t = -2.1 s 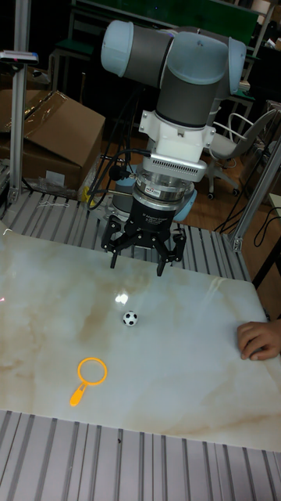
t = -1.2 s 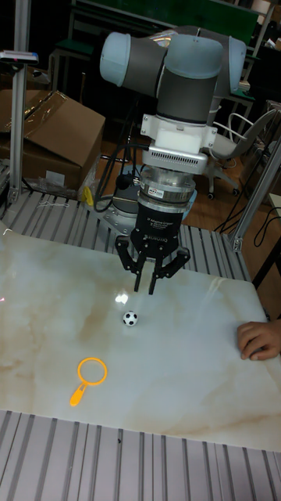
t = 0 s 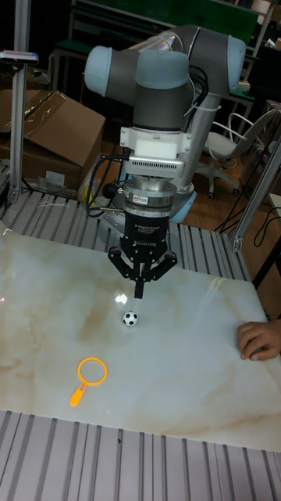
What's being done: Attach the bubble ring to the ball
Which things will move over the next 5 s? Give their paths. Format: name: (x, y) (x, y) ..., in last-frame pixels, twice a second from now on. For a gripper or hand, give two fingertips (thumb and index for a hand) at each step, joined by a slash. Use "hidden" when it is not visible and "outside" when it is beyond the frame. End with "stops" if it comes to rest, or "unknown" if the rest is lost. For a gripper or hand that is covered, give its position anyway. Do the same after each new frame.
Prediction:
black two-finger gripper: (137, 298)/(140, 298) (133, 296)/(137, 297) (129, 293)/(133, 294) (123, 291)/(127, 292) (114, 306)/(118, 307) (104, 342)/(108, 343) (99, 360)/(103, 361) (96, 362)/(100, 363) (92, 361)/(96, 362) (79, 365)/(91, 368) (73, 373)/(88, 377)

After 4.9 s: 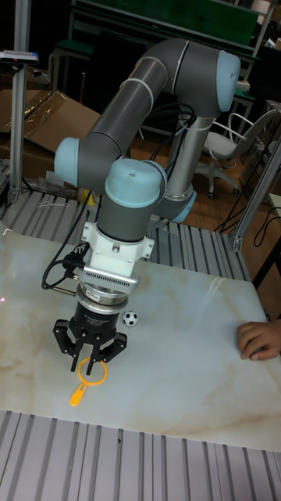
orange bubble ring: (89, 380) (89, 380) (89, 380) (88, 380) (88, 381) (89, 368) (74, 372) (36, 399) (3, 419) (3, 419) (6, 420)
black two-finger gripper: (73, 371)/(88, 375) (72, 380)/(88, 385) (74, 387)/(90, 393) (74, 390)/(87, 394) (73, 392)/(84, 396) (74, 379)/(84, 383) (81, 364)/(89, 367) (96, 345)/(100, 346) (99, 337)/(103, 338) (88, 340)/(92, 342) (76, 344)/(83, 346)
human hand: (252, 358)/(243, 358) (252, 358)/(243, 358) (252, 358)/(243, 358) (207, 356)/(195, 349) (162, 354)/(146, 340) (142, 353)/(126, 336) (145, 361)/(127, 344) (185, 380)/(159, 372) (208, 387)/(187, 382) (218, 396)/(202, 396) (180, 414)/(166, 413)

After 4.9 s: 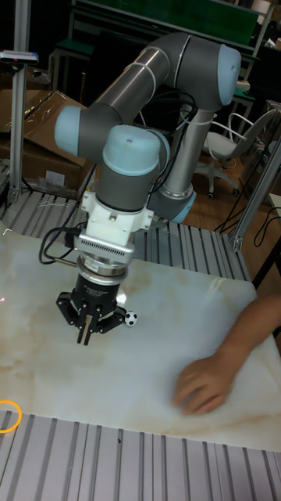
orange bubble ring: (3, 419) (21, 421) (40, 415) (62, 397) (60, 386) (59, 375) (58, 371) stops
black two-finger gripper: (79, 343)/(86, 345) (64, 352)/(73, 354) (59, 355)/(68, 357) (68, 350)/(78, 352) (61, 359)/(75, 362) (55, 368)/(72, 371) (46, 374)/(64, 377) (35, 378)/(54, 382) (32, 382)/(51, 386) (30, 385)/(51, 390) (28, 388)/(50, 393)
human hand: (196, 413)/(184, 413) (113, 422)/(96, 415) (77, 418)/(56, 405) (112, 393)/(88, 375) (170, 382)/(149, 369) (228, 370)/(209, 363) (251, 366)/(234, 361) stops

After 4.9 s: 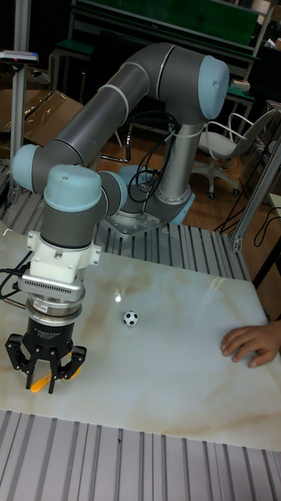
orange bubble ring: (58, 371) (56, 370) (54, 369) (53, 365) (52, 361) (71, 349) (103, 331) (119, 323) (127, 322) (129, 326) (131, 330)
black two-finger gripper: (28, 388)/(50, 393) (29, 386)/(49, 391) (30, 385)/(47, 389) (32, 381)/(47, 385) (36, 377)/(48, 380) (56, 365)/(68, 368) (88, 347)/(100, 350) (105, 339)/(115, 342) (115, 335)/(127, 339) (118, 337)/(132, 341) (121, 339)/(138, 343)

